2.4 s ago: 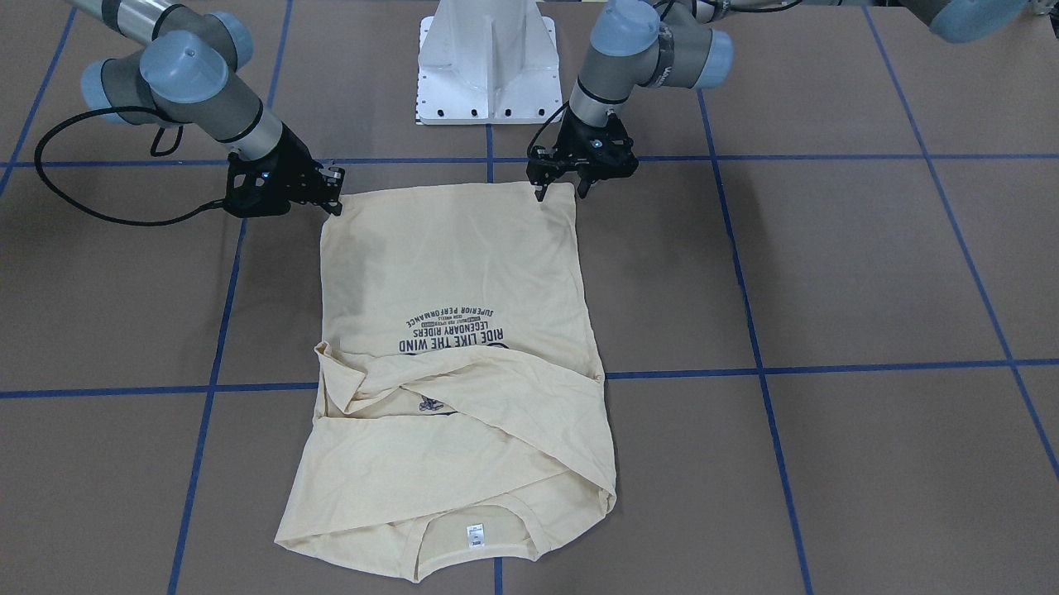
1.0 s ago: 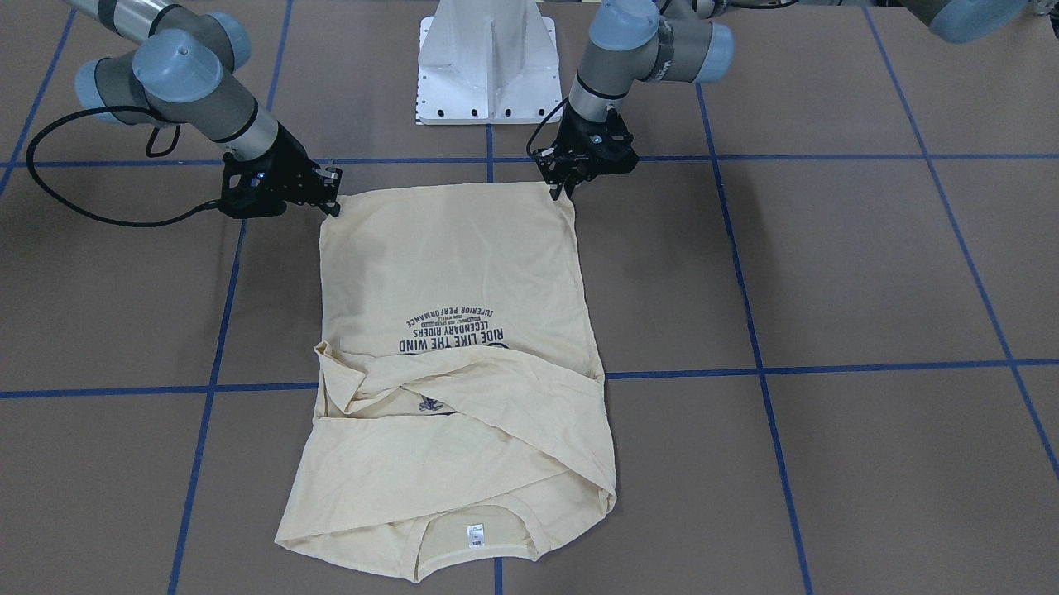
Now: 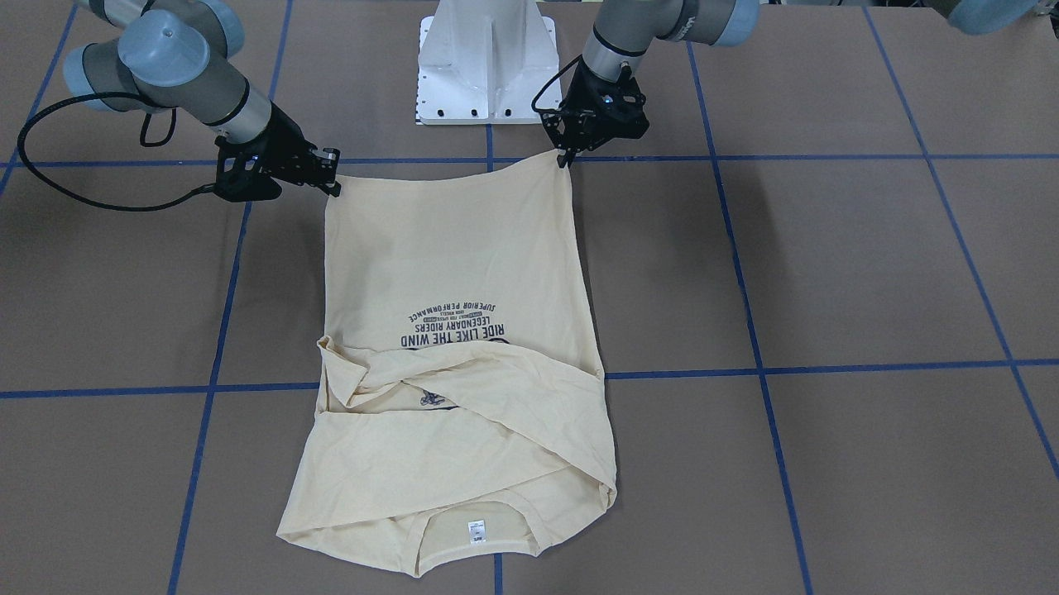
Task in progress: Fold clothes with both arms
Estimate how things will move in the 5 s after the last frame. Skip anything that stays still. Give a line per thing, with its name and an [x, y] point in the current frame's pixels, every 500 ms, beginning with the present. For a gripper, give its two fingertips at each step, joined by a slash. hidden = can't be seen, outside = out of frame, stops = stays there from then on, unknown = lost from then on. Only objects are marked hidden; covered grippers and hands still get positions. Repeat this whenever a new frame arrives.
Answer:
cream printed T-shirt: [455, 370] [456, 341] [456, 311] [457, 299] [456, 310] [455, 322] [456, 333] [457, 345] [458, 356] stops
robot's left gripper: [561, 168]/[560, 168] [562, 134]/[561, 134] [549, 92]/[548, 91] [561, 118]/[560, 118] [579, 147]/[578, 146] [603, 198]/[602, 198] [623, 214]/[621, 214] [616, 250]/[615, 250] [624, 291]/[623, 291] [618, 344]/[617, 344] [613, 366]/[611, 366]
robot's right gripper: [338, 194]/[337, 194] [328, 152]/[327, 152] [331, 129]/[330, 130] [305, 179]/[304, 179] [282, 210]/[281, 210] [281, 217]/[280, 217] [279, 230]/[279, 230] [293, 262]/[291, 262] [294, 295]/[293, 295] [301, 340]/[300, 340] [310, 386]/[309, 385]

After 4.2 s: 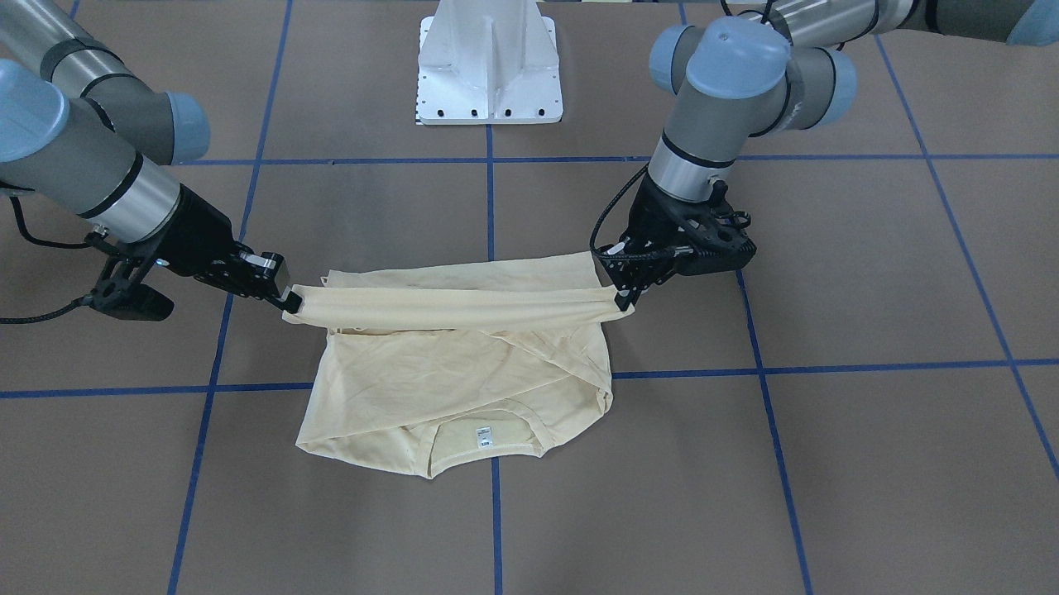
robot's left gripper: [623, 307]/[622, 307] [617, 357]/[616, 357] [605, 371]/[603, 371] [599, 395]/[598, 395] [607, 403]/[606, 404] [604, 404]/[603, 404] [615, 401]/[591, 406] [633, 393]/[578, 403] [629, 390]/[572, 398] [635, 381]/[578, 388] [639, 377]/[583, 384]
robot's right gripper: [297, 307]/[296, 307] [304, 357]/[303, 357] [311, 395]/[310, 394] [308, 410]/[307, 410] [307, 415]/[306, 415] [312, 417]/[311, 416] [314, 421]/[310, 420] [326, 431]/[284, 419] [347, 407]/[299, 391] [339, 352]/[295, 336] [344, 326]/[301, 311]

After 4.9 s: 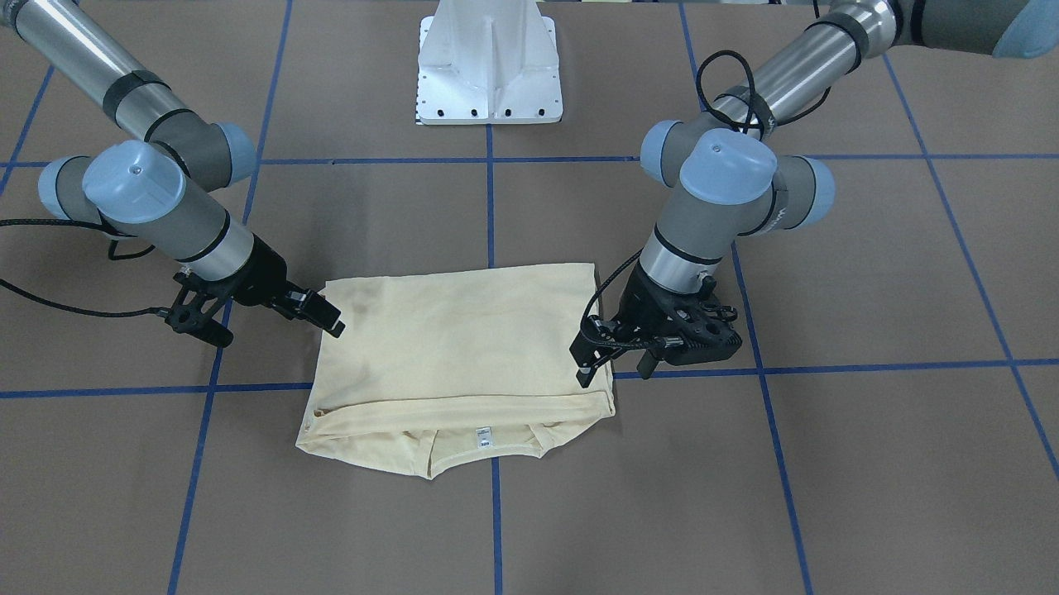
cream printed T-shirt: [458, 364] [458, 364] [458, 364] [458, 363] [457, 359] [461, 336] [470, 283] [476, 259] [480, 248] stops
robot's left gripper: [638, 377]/[582, 384] [639, 376]/[583, 383] [639, 376]/[583, 383] [640, 376]/[585, 383] [643, 376]/[588, 384] [644, 376]/[588, 383] [642, 374]/[587, 381] [638, 361]/[582, 364] [639, 359]/[583, 362] [649, 343]/[596, 346] [669, 305]/[621, 303]
robot's right gripper: [339, 333]/[297, 318] [359, 298]/[317, 285] [364, 294]/[322, 281] [360, 296]/[329, 287] [345, 288]/[344, 288] [370, 250]/[368, 250] [430, 164]/[428, 163] [460, 118]/[457, 118] [477, 110]/[447, 104] [462, 175]/[420, 165] [406, 241]/[365, 230]

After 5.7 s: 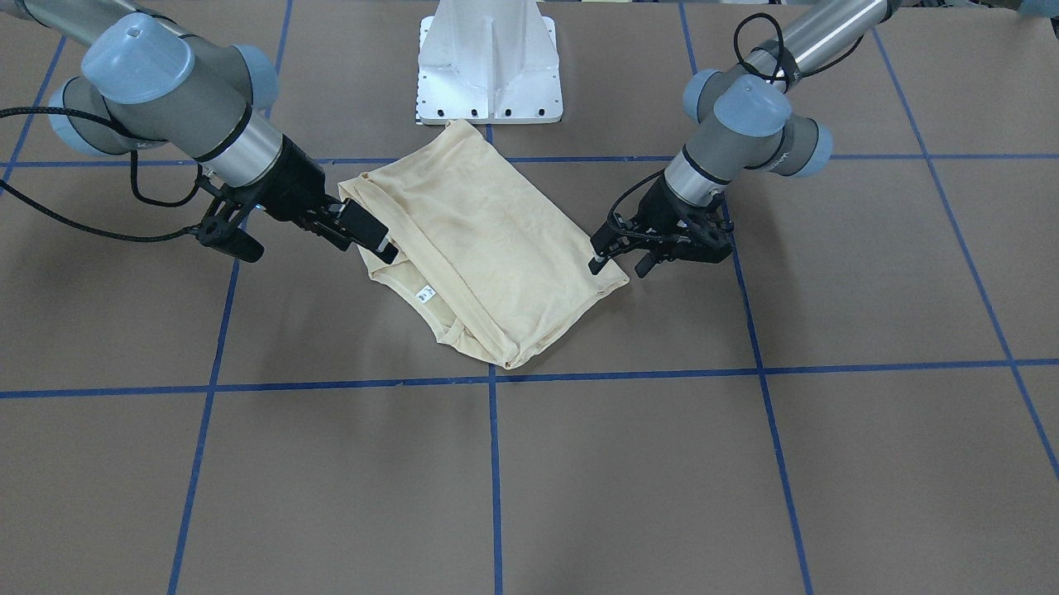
robot's left gripper: [635, 276]/[592, 272] [627, 284]/[586, 281] [622, 286]/[584, 284] [618, 288]/[591, 287] [622, 291]/[596, 289] [619, 287]/[610, 286] [624, 284]/[616, 284] [637, 283]/[607, 283] [632, 281]/[605, 282] [628, 282]/[605, 282] [617, 283]/[616, 283]

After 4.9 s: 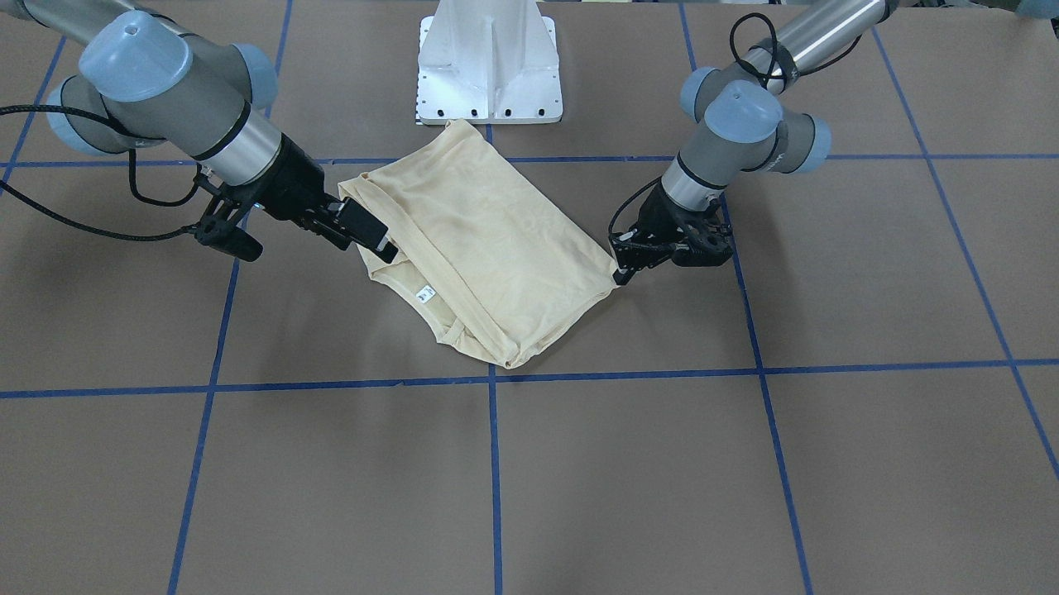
cream printed T-shirt: [480, 248] [484, 254] [489, 259] [494, 267] [502, 285] [511, 302] [516, 313] stops
robot's left gripper: [617, 283]/[617, 283] [613, 284]/[612, 284] [619, 307]/[618, 307] [622, 341]/[622, 341] [615, 387]/[614, 387] [625, 423]/[625, 423] [616, 436]/[615, 436] [616, 442]/[608, 443] [678, 448]/[633, 457] [732, 432]/[679, 436] [757, 396]/[704, 394]
robot's right gripper: [393, 258]/[351, 247] [391, 259]/[350, 248] [390, 259]/[348, 248] [389, 260]/[347, 248] [387, 265]/[346, 253] [389, 266]/[348, 254] [390, 265]/[349, 253] [390, 267]/[349, 256] [403, 265]/[362, 256] [433, 251]/[382, 246] [461, 229]/[404, 232]

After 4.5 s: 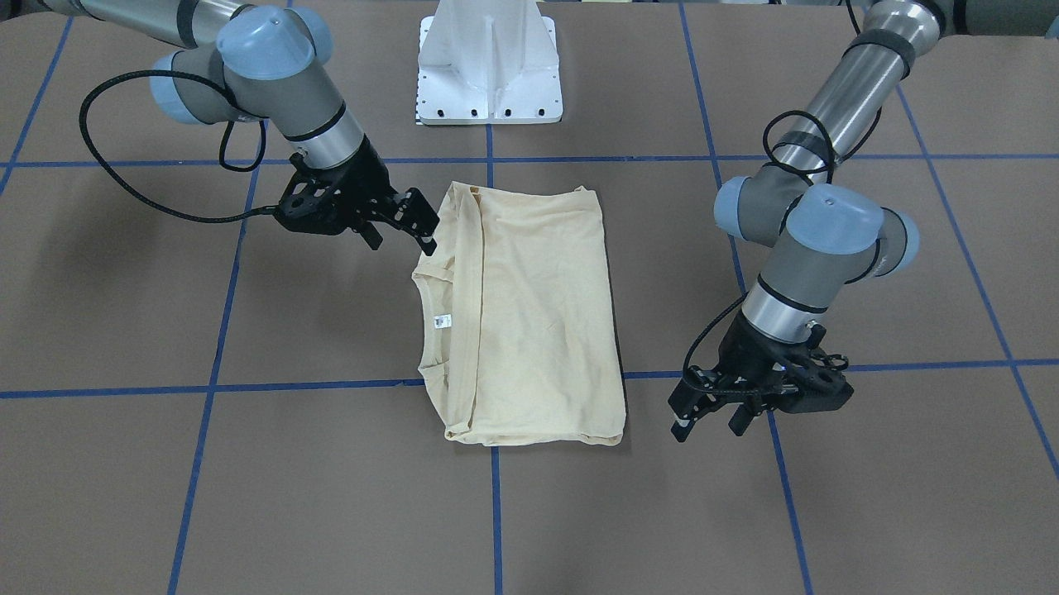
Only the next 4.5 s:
robot's left gripper: [729, 435]/[675, 440] [756, 398]/[702, 397] [762, 383]/[708, 381] stops
robot's right gripper: [431, 253]/[381, 248] [460, 230]/[402, 233] [475, 214]/[419, 220] [487, 215]/[434, 220] [481, 223]/[429, 227] [471, 219]/[419, 223] [447, 220]/[395, 223] [443, 222]/[388, 227] [457, 242]/[400, 251] [482, 299]/[427, 311]

